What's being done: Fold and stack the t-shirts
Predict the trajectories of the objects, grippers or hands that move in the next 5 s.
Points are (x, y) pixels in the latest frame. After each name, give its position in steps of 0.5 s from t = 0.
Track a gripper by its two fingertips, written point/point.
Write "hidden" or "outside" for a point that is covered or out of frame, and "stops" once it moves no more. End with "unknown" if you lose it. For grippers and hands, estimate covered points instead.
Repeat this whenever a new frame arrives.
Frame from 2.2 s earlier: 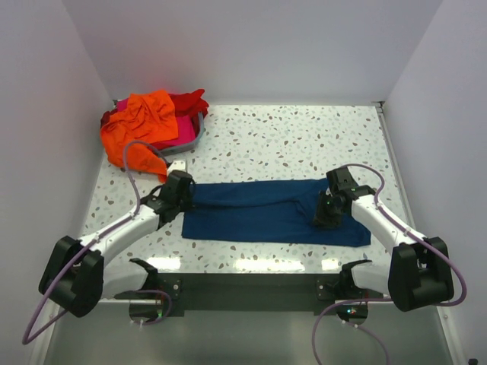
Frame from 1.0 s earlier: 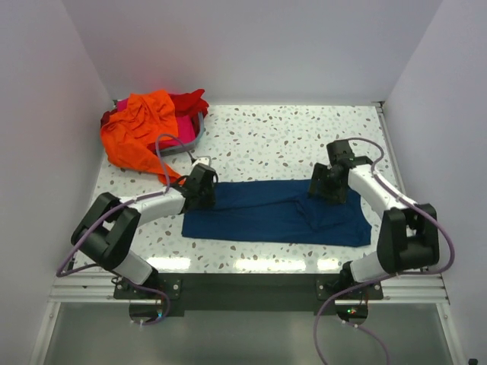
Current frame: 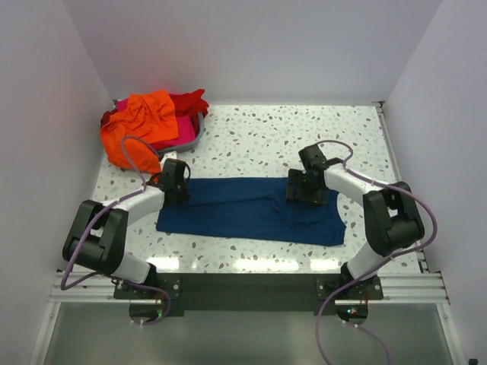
robot's left gripper: (180, 196)/(185, 194) (199, 179)/(205, 178) (216, 189)/(222, 189) (213, 199)/(219, 199) (216, 197)/(221, 197) (217, 196)/(223, 196) (230, 199)/(244, 202) (268, 224)/(283, 229) (282, 223)/(296, 226) (289, 221)/(299, 223) (288, 223)/(297, 225)
robot's right gripper: (289, 202)/(310, 206) (313, 204)/(335, 212) (311, 214)/(325, 219) (315, 217)/(319, 218) (323, 217)/(323, 217) (323, 224)/(323, 224) (314, 223)/(334, 231) stops

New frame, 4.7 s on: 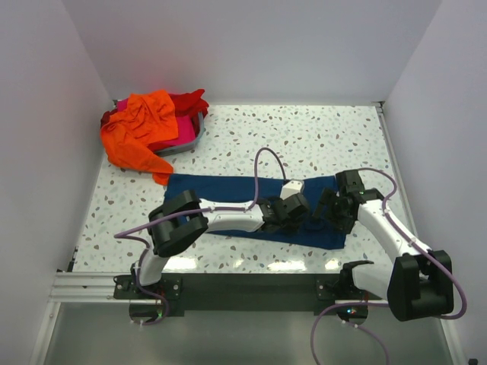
robot's left gripper: (289, 222)/(298, 224) (289, 223)/(294, 224) (290, 222)/(291, 223) (277, 209)/(278, 209) (272, 203)/(273, 203) (272, 205)/(273, 205) (271, 206)/(272, 206) (273, 208)/(274, 208) (277, 223)/(278, 223) (263, 220)/(283, 224) (231, 200)/(252, 203)
robot's right gripper: (313, 221)/(332, 230) (313, 221)/(332, 231) (313, 221)/(332, 231) (314, 222)/(331, 231) (307, 228)/(318, 232) (301, 224)/(311, 228) (301, 224)/(304, 225) (308, 224)/(308, 224) (317, 231)/(317, 231) (312, 225)/(327, 230) (304, 203)/(318, 208)

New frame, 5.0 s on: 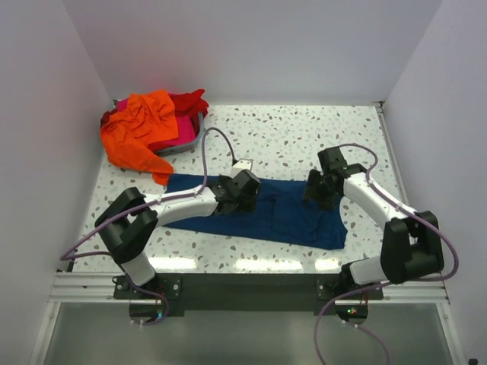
navy blue t-shirt: (254, 210) (254, 208) (260, 208) (265, 208) (266, 208) (266, 208) (270, 203) stops
robot's left gripper: (229, 201)/(250, 203) (221, 205)/(241, 208) (235, 220)/(256, 223) (229, 214)/(255, 216) (206, 230)/(231, 232) (210, 232)/(234, 233) (228, 243)/(251, 244) (245, 245)/(269, 248) (230, 249)/(255, 254) (241, 257)/(265, 262) (255, 263)/(279, 269)
robot's right gripper: (304, 203)/(317, 208) (306, 204)/(319, 210) (304, 181)/(316, 186) (307, 143)/(325, 150) (296, 183)/(318, 189) (292, 197)/(313, 203) (284, 173)/(304, 179) (278, 149)/(297, 155) (279, 167)/(299, 170) (279, 194)/(299, 198) (277, 186)/(296, 190)

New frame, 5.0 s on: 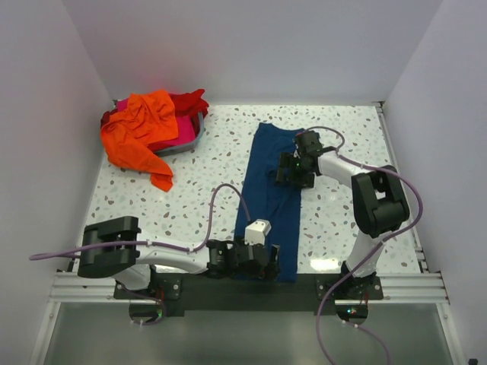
navy blue t-shirt: (273, 201) (274, 193) (274, 193) (274, 193) (274, 193) (274, 193) (274, 193) (274, 194) (274, 197) (274, 197) (275, 186)
robot's left gripper: (256, 263)/(280, 269) (255, 255)/(280, 261) (224, 260)/(249, 264) (225, 261)/(250, 263) (227, 262)/(250, 264) (232, 262)/(250, 263) (234, 263)/(245, 264) (240, 265)/(242, 265) (238, 269)/(238, 269) (238, 264)/(238, 264) (240, 235)/(240, 235)
robot's right gripper: (276, 184)/(296, 189) (274, 174)/(294, 178) (298, 211)/(318, 216) (294, 242)/(314, 247) (289, 259)/(309, 264) (280, 261)/(301, 263) (283, 261)/(303, 265) (289, 265)/(299, 266) (290, 273)/(290, 273) (289, 270)/(289, 270) (293, 237)/(293, 237)

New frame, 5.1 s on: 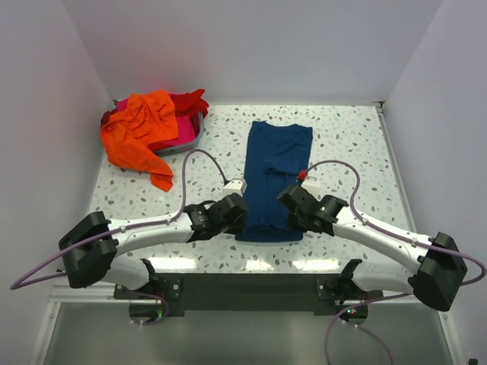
navy blue t-shirt: (275, 182) (275, 176) (275, 173) stops
robot's left gripper: (244, 224)/(244, 224) (253, 191)/(253, 191) (251, 176)/(251, 176) (234, 153)/(257, 150) (220, 191)/(242, 189) (231, 203)/(254, 204) (230, 204)/(252, 204) (225, 210)/(246, 209) (226, 213)/(244, 213) (229, 213)/(245, 213) (235, 213)/(245, 212)
robot's right gripper: (291, 224)/(291, 224) (296, 199)/(296, 199) (298, 188)/(298, 188) (286, 158)/(306, 163) (283, 186)/(303, 191) (261, 187)/(279, 189) (253, 170)/(271, 172) (266, 170)/(286, 173) (288, 209)/(308, 213) (288, 215)/(305, 220) (291, 218)/(307, 222)

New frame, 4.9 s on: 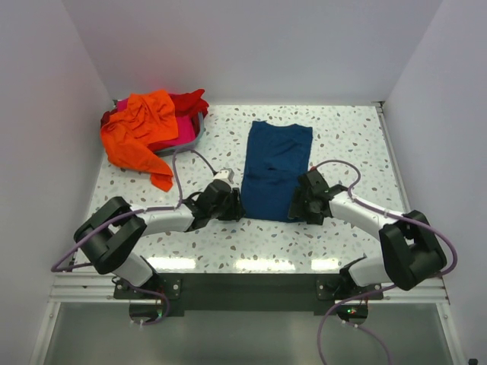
navy blue t-shirt: (275, 173) (275, 173) (275, 173) (275, 181) (273, 200) (275, 210) (277, 218) (279, 216) (280, 208) (281, 204) (281, 204)
robot's left gripper: (234, 213)/(245, 212) (238, 213)/(245, 213) (242, 213)/(244, 213) (240, 223)/(241, 223) (236, 243)/(236, 243) (239, 250)/(239, 250) (247, 255)/(247, 255) (255, 235)/(255, 235) (250, 211)/(250, 211) (248, 198)/(249, 198) (247, 191)/(248, 191)
robot's right gripper: (291, 218)/(307, 223) (293, 217)/(303, 220) (297, 218)/(299, 219) (301, 227)/(301, 227) (300, 250)/(300, 250) (305, 250)/(305, 250) (313, 245)/(313, 245) (317, 234)/(317, 234) (316, 203)/(316, 203) (313, 184)/(313, 184) (309, 176)/(309, 176)

